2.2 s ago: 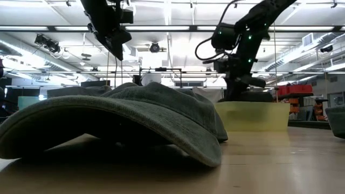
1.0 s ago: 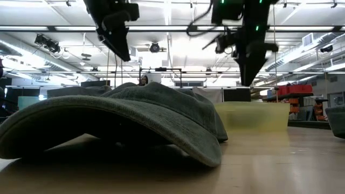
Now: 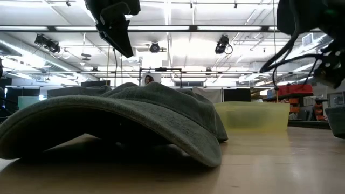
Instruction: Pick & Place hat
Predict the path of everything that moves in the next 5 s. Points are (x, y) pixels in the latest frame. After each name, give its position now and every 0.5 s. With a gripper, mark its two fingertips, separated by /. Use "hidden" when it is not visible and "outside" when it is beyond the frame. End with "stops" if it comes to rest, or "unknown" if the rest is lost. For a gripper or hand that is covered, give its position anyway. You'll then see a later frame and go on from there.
dark green baseball cap: (341, 122) (339, 126) (314, 86) (226, 56) (229, 68) (243, 93) (231, 95) (232, 96) (232, 96) (234, 97) (243, 99)
robot's left gripper: (129, 57)/(132, 55) (130, 56)/(132, 55) (146, 45)/(146, 45) (153, 39)/(154, 39) (152, 43)/(154, 42) (151, 46)/(154, 45) (151, 46)/(153, 46) (150, 47)/(153, 46) stops
robot's right gripper: outside outside outside (246, 60)/(246, 60) (247, 61)/(247, 61) (246, 85)/(246, 85) (243, 86)/(236, 84) (257, 73)/(254, 69) (241, 68)/(244, 67) (236, 103)/(243, 100) (247, 93)/(247, 93)

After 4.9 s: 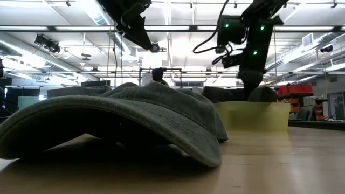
dark green baseball cap: (240, 100) (253, 94) (253, 103) (252, 109) stops
dark green baseball cap: (116, 122) (116, 122) (116, 122) (116, 122) (116, 122) (116, 122) (122, 122) (146, 120) (139, 103) (109, 51) (99, 32)
robot's left gripper: (148, 48)/(151, 48) (148, 49)/(151, 48) (148, 49)/(151, 48) (148, 49)/(151, 48) (151, 46)/(152, 42) (137, 32)/(124, 20) (131, 92)/(111, 79) (153, 99)/(143, 91) (127, 59)/(126, 59) outside (99, 4)/(99, 4)
robot's right gripper: (246, 99)/(246, 98) (246, 87)/(245, 87) (238, 103)/(238, 102) (238, 103)/(239, 100) (232, 85)/(235, 85) (219, 76)/(221, 77) (219, 74)/(220, 75) (218, 74)/(219, 75) (219, 70)/(217, 71) (185, 24)/(182, 26) (165, 36)/(160, 40)

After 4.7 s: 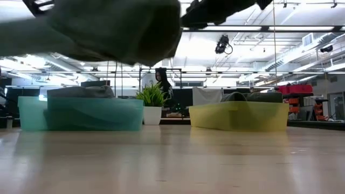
dark green baseball cap: (97, 30) (100, 33) (105, 35) (116, 35) (128, 35) (149, 42) (177, 52) (211, 77) (232, 89) (244, 90) (251, 91)
robot's left gripper: outside (94, 8)/(94, 8) (103, 9)/(103, 9) (128, 15)/(127, 15) (135, 13)/(135, 13) (146, 14)/(142, 14) (152, 24)/(146, 22) (148, 19)/(147, 19) (145, 31)/(145, 31) (145, 38)/(144, 38) (145, 37)/(145, 37)
robot's right gripper: (182, 21)/(177, 25) (163, 36)/(157, 42) (153, 20)/(142, 34) (150, 19)/(139, 33) (146, 39)/(142, 46) (150, 54)/(149, 54) (175, 62)/(175, 62) (225, 51)/(225, 51) (246, 91)/(246, 91) (246, 76)/(246, 76) (249, 94)/(250, 92)

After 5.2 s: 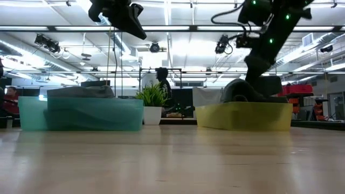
dark green baseball cap: (257, 110) (257, 110) (252, 111) (247, 112) (247, 112) (247, 112) (247, 112) (245, 113) (233, 114) stops
dark green baseball cap: (251, 91) (253, 94) (250, 92) (246, 89) (245, 96) (245, 97) (245, 97) (245, 105) (236, 108) (238, 103) (238, 103)
translucent yellow plastic bin: (244, 116) (244, 116) (242, 116) (239, 116) (239, 116) (239, 116) (239, 116) (237, 116) (226, 116) stops
robot's left gripper: (145, 38)/(145, 38) (144, 39)/(143, 39) (144, 39)/(144, 39) (144, 39)/(144, 39) (143, 40)/(143, 40) (143, 39)/(143, 39) (143, 40)/(143, 40) (139, 42)/(139, 42) (140, 42)/(140, 42) (139, 38)/(139, 38) (97, 13)/(97, 13)
robot's right gripper: (245, 85)/(247, 83) (260, 93)/(261, 92) (260, 114)/(260, 114) (257, 82)/(257, 82) (252, 92)/(253, 92) (250, 89)/(253, 88) (219, 61)/(221, 62) (237, 119)/(237, 119) (223, 116)/(223, 116) (226, 48)/(226, 49) (245, 18)/(245, 18)

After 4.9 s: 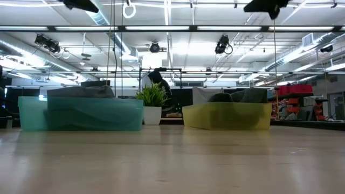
robot's left gripper: (101, 12)/(101, 12) (89, 24)/(89, 24) (91, 42)/(91, 42) (91, 51)/(91, 51) stops
robot's right gripper: (243, 11)/(243, 11) (253, 26)/(253, 26) (258, 49)/(258, 49) (259, 66)/(259, 66) (261, 71)/(260, 72) stops

